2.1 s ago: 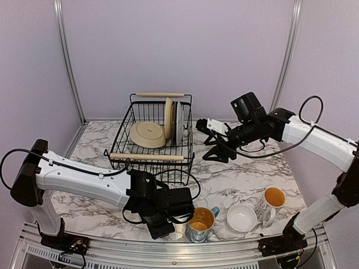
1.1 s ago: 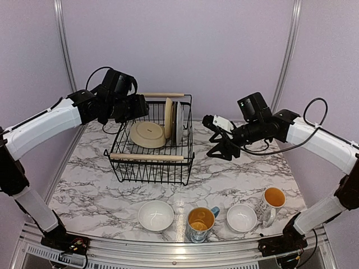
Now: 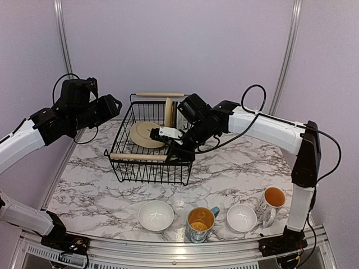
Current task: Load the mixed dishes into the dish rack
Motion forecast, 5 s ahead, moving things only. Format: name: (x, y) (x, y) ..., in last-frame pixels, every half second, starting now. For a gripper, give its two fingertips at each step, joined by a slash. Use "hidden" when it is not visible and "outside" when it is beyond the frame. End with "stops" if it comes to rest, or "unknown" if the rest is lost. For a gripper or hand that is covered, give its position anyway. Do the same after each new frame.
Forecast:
black wire dish rack: (154, 142) (159, 144) (163, 147) (163, 147) (163, 147) (162, 146) (162, 145) (162, 145) stops
small cream plate: (148, 134) (151, 137) (154, 141) (154, 141) (154, 141) (154, 140) (154, 139) (154, 138) (155, 138) (157, 135) (162, 130)
yellow plate: (168, 118) (172, 120) (176, 122) stops
robot's left gripper: (109, 111)/(121, 104) (141, 123)/(153, 118) (159, 135)/(171, 128) (158, 141)/(168, 130) (148, 145)/(156, 133) (144, 153)/(153, 142) (142, 149)/(153, 138) (143, 149)/(153, 139) (144, 150)/(154, 140) (145, 141)/(156, 135) (158, 124)/(166, 122)
robot's right gripper: (167, 163)/(167, 159) (179, 167)/(179, 163) (187, 171)/(186, 160) (206, 161)/(206, 147) (207, 167)/(206, 153) (207, 169)/(206, 156) (206, 171)/(206, 157) (195, 168)/(193, 154) (184, 178)/(183, 170) (185, 181)/(184, 176) (185, 182)/(185, 179)

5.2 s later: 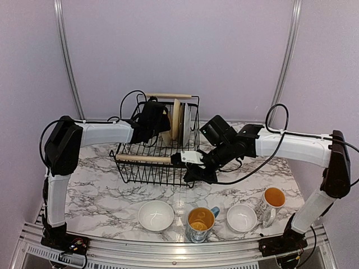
black wire dish rack: (160, 143) (160, 143) (160, 143) (159, 143) (159, 142) (162, 144) (166, 146) stops
small cream plate: (165, 128) (168, 126) (170, 124) (169, 123) (170, 122) (172, 123) (174, 124) (174, 126) (174, 127) (166, 133) (157, 140)
robot's left gripper: (161, 122)/(165, 121) (172, 119)/(174, 119) (169, 118)/(177, 118) (168, 117)/(175, 117) (170, 114)/(175, 113) (174, 115)/(178, 114) (173, 112)/(174, 111) (168, 112)/(173, 110) (164, 114)/(172, 112) (167, 103)/(174, 101) (159, 115)/(168, 113)
robot's right gripper: (186, 180)/(186, 179) (195, 180)/(195, 180) (202, 169)/(202, 163) (200, 163)/(199, 154) (176, 166)/(175, 160) (196, 169)/(196, 165) stops

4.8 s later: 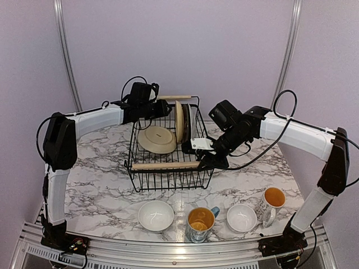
black wire dish rack: (167, 146) (165, 146) (160, 145) (160, 145) (160, 145) (159, 144) stops
small cream plate: (157, 140) (156, 139) (153, 138) (153, 138) (154, 137) (154, 131) (155, 125) (153, 132) (154, 137) stops
yellow plate: (179, 122) (178, 122) (173, 121) (174, 121) (174, 121) (174, 120) (174, 120) (172, 141) (164, 158) (154, 163) (154, 164)
robot's left gripper: (163, 111)/(171, 109) (158, 130)/(167, 127) (149, 139)/(160, 134) (145, 147)/(155, 141) (144, 150)/(154, 143) (143, 147)/(154, 141) (150, 129)/(160, 124) (158, 116)/(160, 114) (152, 132)/(159, 126) (146, 133)/(156, 126) (146, 132)/(157, 126)
robot's right gripper: (198, 169)/(198, 166) (195, 170)/(195, 166) (176, 171)/(175, 161) (183, 168)/(182, 156) (178, 175)/(176, 163) (177, 185)/(175, 178) (178, 186)/(177, 183) (178, 187)/(177, 185) (178, 185)/(177, 185) (180, 184)/(180, 184) (181, 171)/(178, 157)

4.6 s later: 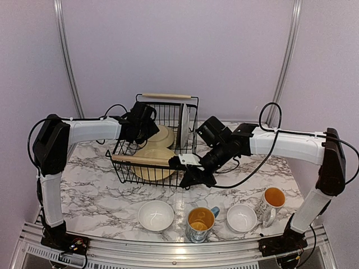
robot's left gripper: (145, 135)/(155, 128) (147, 128)/(158, 122) (147, 123)/(158, 116) (151, 139)/(162, 133) (141, 145)/(152, 138) (137, 148)/(148, 140) (145, 130)/(156, 123) (149, 120)/(160, 112) (140, 142)/(151, 136) (140, 132)/(152, 133) (135, 147)/(146, 151)
robot's right gripper: (182, 186)/(182, 186) (175, 156)/(174, 140) (169, 173)/(168, 164) (175, 171)/(175, 167) (171, 174)/(171, 170) stops

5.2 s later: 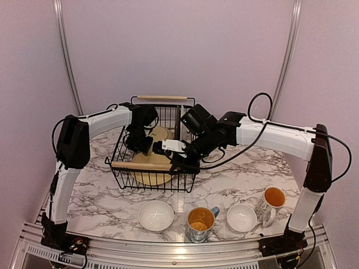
black wire dish rack: (155, 146) (155, 146) (155, 146) (155, 147) (155, 147) (155, 147) (155, 147) (155, 147) (149, 150) (146, 151) (146, 151)
small cream plate: (154, 138) (154, 138) (154, 139) (153, 139) (153, 139) (153, 140) (153, 140) (153, 140) (147, 142) (144, 144) (145, 145)
yellow plate: (153, 168) (159, 160) (151, 153) (129, 153) (106, 153) (96, 156) (98, 162) stops
robot's left gripper: (136, 152)/(145, 155) (144, 152)/(144, 153) (136, 133)/(137, 133) (102, 115)/(103, 115) (75, 140)/(75, 139) (77, 167)/(79, 165) (90, 123)/(99, 119) (105, 102)/(129, 96) (143, 119)/(158, 109) (140, 154)/(153, 140) (138, 163)/(149, 149)
robot's right gripper: (169, 175)/(170, 171) (169, 175)/(169, 171) (169, 175)/(169, 171) (169, 175)/(169, 171) (169, 175)/(169, 171) (169, 175)/(169, 171) (169, 175)/(169, 172) (169, 176)/(169, 172) (164, 179)/(164, 175) (161, 184)/(161, 179) (161, 185)/(160, 179)

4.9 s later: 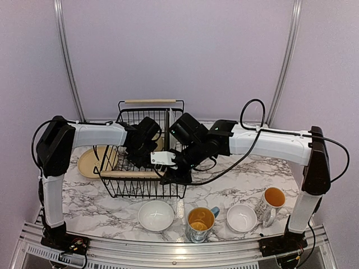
black wire dish rack: (146, 151) (145, 152) (146, 152) (146, 151) (146, 151) (147, 151) (154, 148) (155, 148) (158, 149) (163, 150) (163, 150)
small cream plate: (145, 145) (145, 145) (148, 137) (148, 129) (146, 128) (146, 127) (153, 125) (155, 124) (168, 120) (170, 123) (171, 126)
robot's left gripper: (139, 163)/(150, 149) (137, 160)/(145, 146) (135, 147)/(145, 136) (141, 129)/(146, 121) (143, 121)/(143, 120) (143, 120)/(144, 119) (152, 120)/(153, 120) (153, 120)/(154, 119) (166, 113)/(166, 113) (166, 115)/(167, 115) (167, 120)/(168, 120)
robot's right gripper: (161, 185)/(160, 179) (161, 185)/(160, 179) (160, 185)/(160, 179) (160, 185)/(160, 179) (160, 185)/(160, 179) (163, 185)/(162, 179) (172, 181)/(171, 175) (175, 183)/(173, 175) (190, 185)/(188, 175) (209, 158)/(207, 148) (223, 149)/(223, 141)

